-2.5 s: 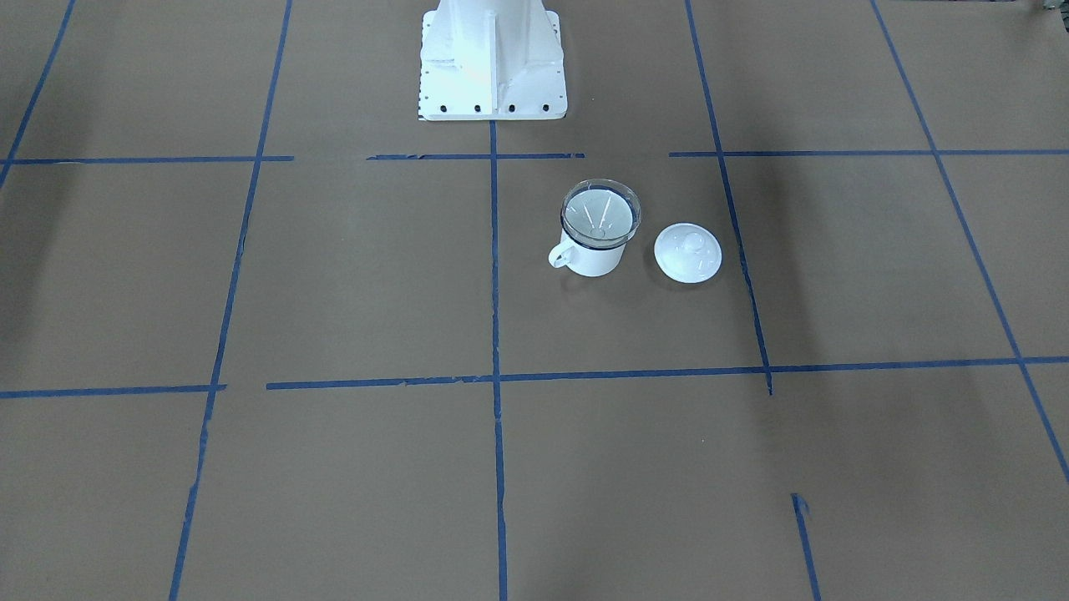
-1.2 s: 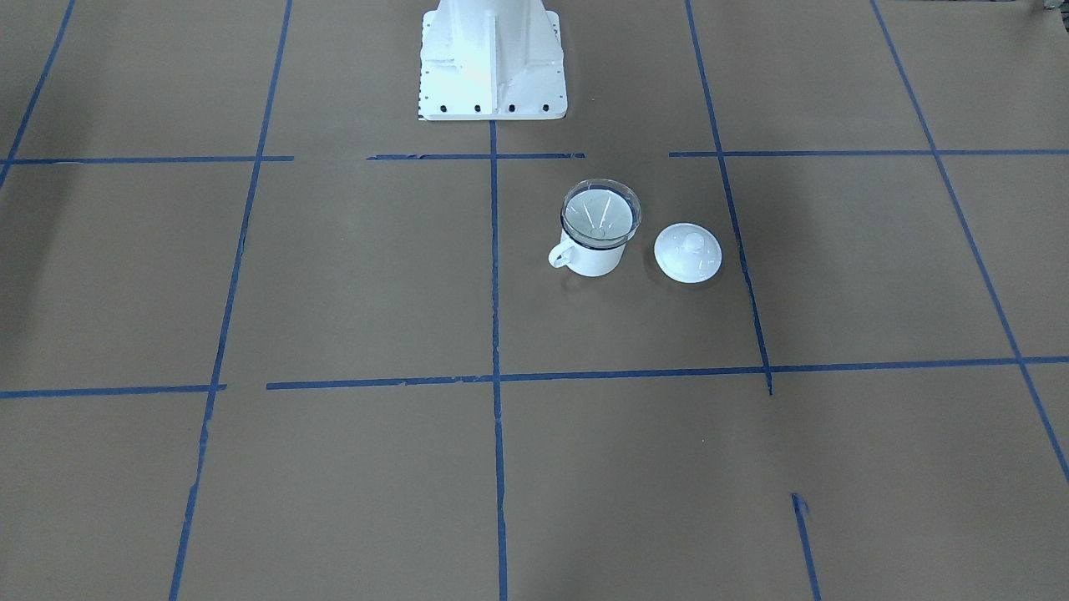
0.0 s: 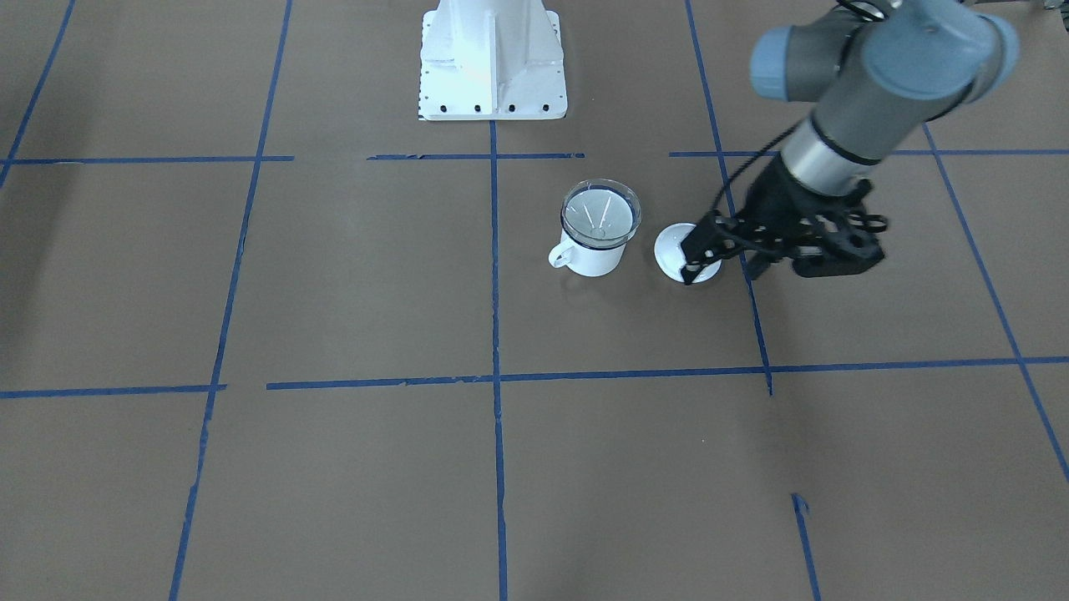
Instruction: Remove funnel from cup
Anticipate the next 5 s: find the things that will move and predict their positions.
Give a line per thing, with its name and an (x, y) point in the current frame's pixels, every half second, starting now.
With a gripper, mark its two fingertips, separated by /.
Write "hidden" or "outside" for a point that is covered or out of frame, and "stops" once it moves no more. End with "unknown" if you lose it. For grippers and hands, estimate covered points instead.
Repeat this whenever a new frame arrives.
clear plastic funnel: (600, 215) (600, 215) (600, 215) (602, 214) (623, 204) (645, 193) (664, 261) (681, 353) (699, 444) (698, 458) (695, 461)
robot's left gripper: (715, 270)/(656, 276) (608, 227)/(551, 243) (588, 219)/(538, 235) (571, 226)/(557, 230) (567, 209)/(564, 210) (594, 183)/(592, 184) (614, 298)/(612, 299) (658, 424)/(657, 425) (689, 464)/(688, 466) (692, 468)/(691, 470) (697, 451)/(680, 471)

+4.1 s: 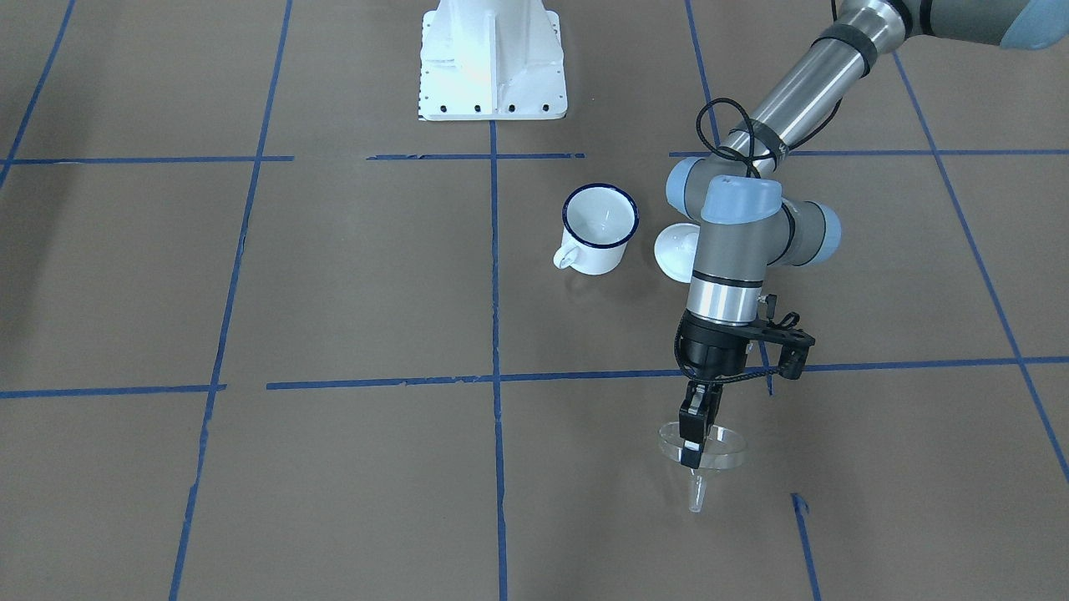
robot's left gripper: (690, 466)/(689, 467) (693, 468)/(692, 470) (696, 448)/(676, 468) (700, 361)/(653, 371) (777, 250)/(719, 249) (773, 221)/(718, 219) (737, 228)/(687, 227) (715, 244)/(672, 246) (711, 246)/(673, 248) (710, 247)/(675, 248) (703, 248)/(683, 249)

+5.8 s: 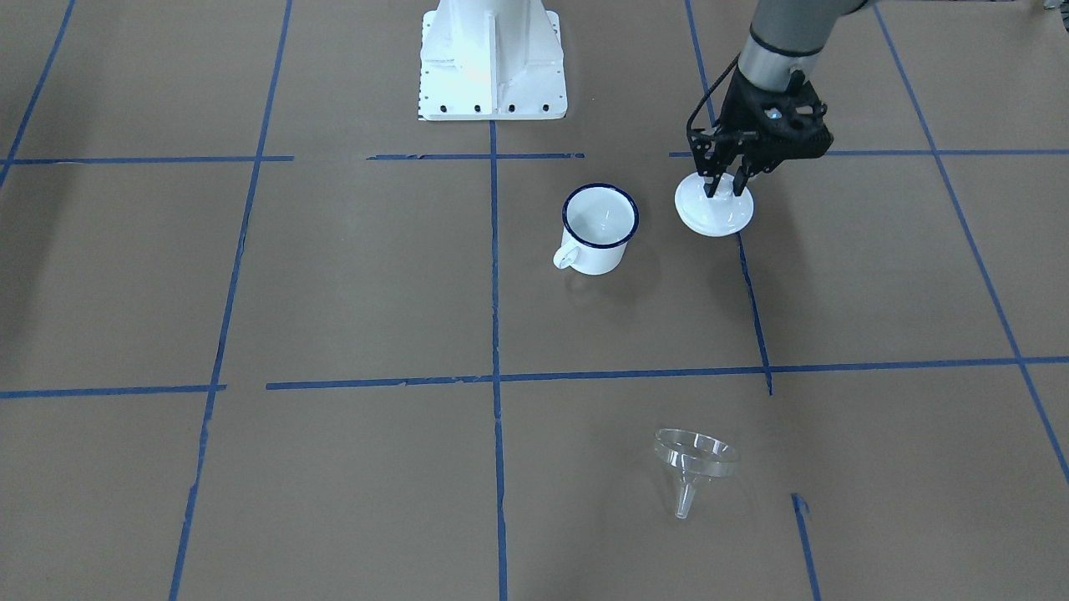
white round lid: (713, 204) (656, 210) (612, 215) (607, 214) stops
robot's left gripper: (731, 186)/(708, 187) (669, 168)/(645, 171) (628, 210)/(606, 215) (621, 209)/(599, 213) (619, 204)/(597, 208) (616, 203)/(595, 207) (620, 206)/(599, 210) (627, 204)/(594, 210) (661, 199)/(600, 211) (701, 249)/(648, 261) (890, 271)/(823, 268)

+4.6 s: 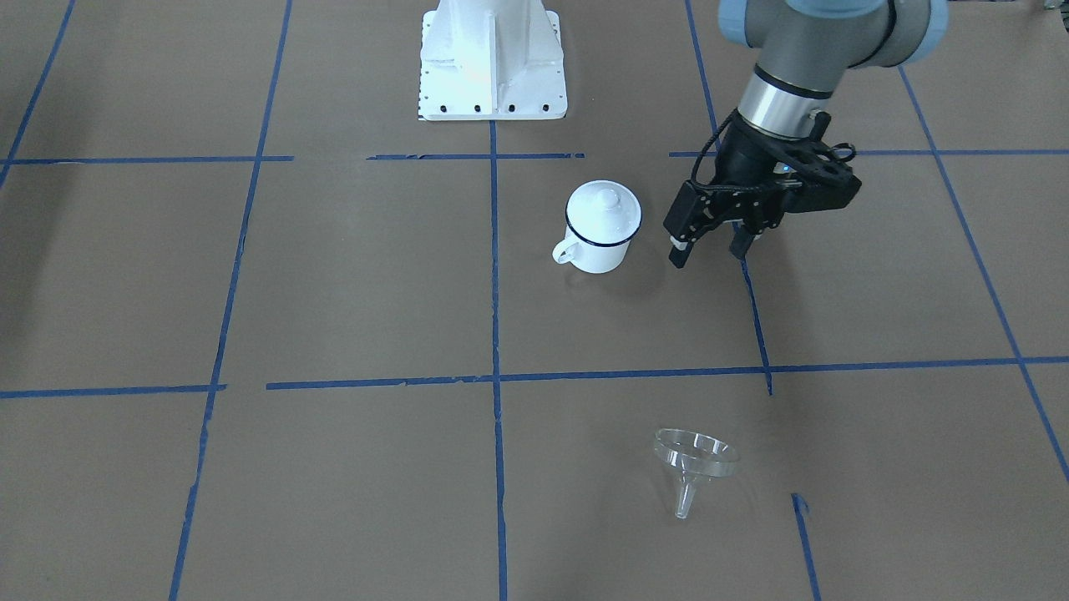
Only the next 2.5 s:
robot's left gripper: (732, 259)/(676, 266) (977, 269)/(903, 263) outside outside outside outside

